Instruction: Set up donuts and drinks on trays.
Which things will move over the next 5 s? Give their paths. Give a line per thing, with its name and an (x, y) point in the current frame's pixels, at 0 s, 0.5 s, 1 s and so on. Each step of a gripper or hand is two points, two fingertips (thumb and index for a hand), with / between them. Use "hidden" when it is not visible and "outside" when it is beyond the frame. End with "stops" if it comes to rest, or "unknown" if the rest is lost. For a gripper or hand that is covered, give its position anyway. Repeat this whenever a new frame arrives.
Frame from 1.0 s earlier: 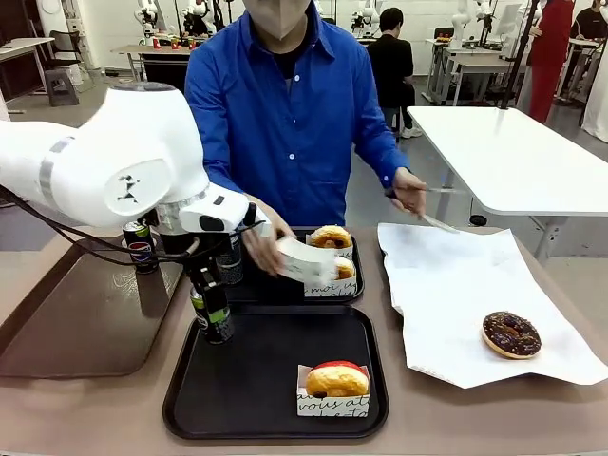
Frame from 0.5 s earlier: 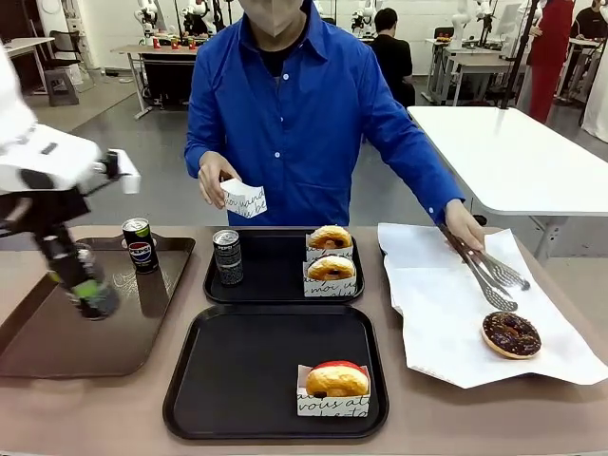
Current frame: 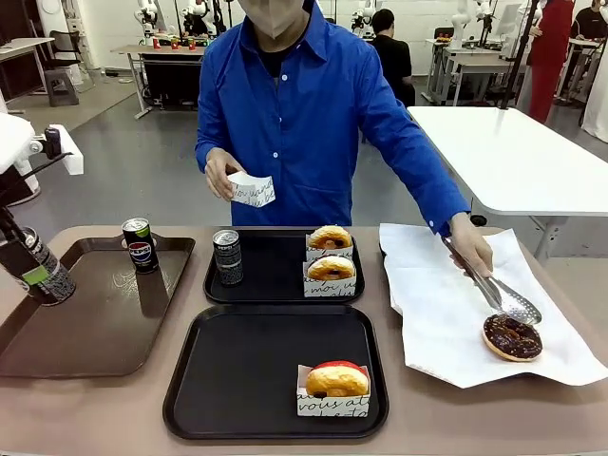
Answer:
black soda can: (40, 268) (42, 270) (42, 270) (42, 270) (83, 271) (107, 286) (128, 305) (148, 321) (174, 331) (205, 335) (215, 336)
chocolate donut: (512, 337) (511, 328) (383, 185) (287, 139) (284, 155) (301, 215) (322, 287) (334, 331) stops
white paper donut holder: (251, 188) (258, 188) (275, 171) (287, 162) (284, 168) (300, 226) (321, 297) (333, 340) stops
metal tongs: (494, 285) (492, 282) (403, 182) (334, 136) (330, 142) (343, 152) (361, 163) (368, 171) (356, 172) (344, 172) (337, 173)
human hand on the left: (246, 173)/(233, 192) (250, 172)/(240, 190) (255, 160)/(261, 176) (267, 154)/(275, 167) (264, 156)/(268, 170) (278, 211)/(281, 228) (296, 278)/(298, 300) (290, 271)/(291, 291) (264, 199)/(264, 214) outside outside
human hand on the right: (488, 276)/(491, 269) (485, 274)/(490, 267) (404, 177)/(409, 190) (345, 133)/(343, 146) (343, 139)/(341, 153) (347, 149)/(348, 165) (351, 160)/(358, 179) (352, 168)/(360, 188) (343, 168)/(349, 190) (332, 169)/(337, 192) (327, 169)/(332, 193)
robot's left gripper: (39, 278)/(26, 254) (40, 280)/(27, 257) (40, 280)/(27, 257) (40, 280)/(27, 257) (80, 280)/(69, 257) (118, 287)/(109, 264) (136, 305)/(128, 281) (147, 333)/(141, 309) (177, 339)/(170, 315) (211, 345)/(203, 322) (221, 348)/(213, 322)

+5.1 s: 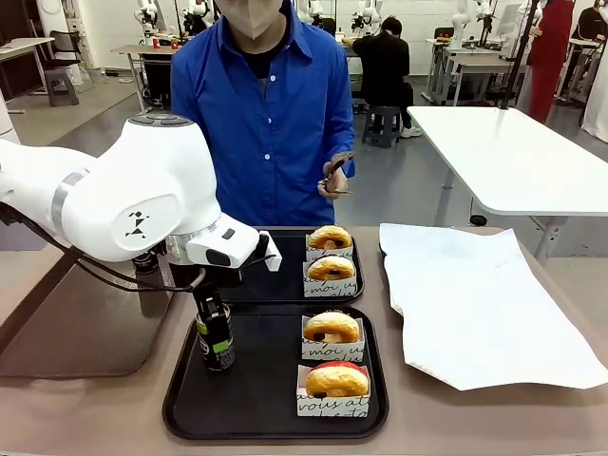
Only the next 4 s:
metal tongs: (336, 174) (349, 175) (356, 177) (359, 178) stops
human hand on the right: (327, 169)/(332, 193) (340, 169)/(346, 195) (347, 171)/(352, 197) (349, 171)/(356, 198) stops
robot's left gripper: (222, 347)/(212, 319) (200, 318)/(189, 280) (160, 301)/(133, 268) (151, 302)/(120, 268) (153, 301)/(123, 268) (82, 221)/(54, 231) outside outside outside

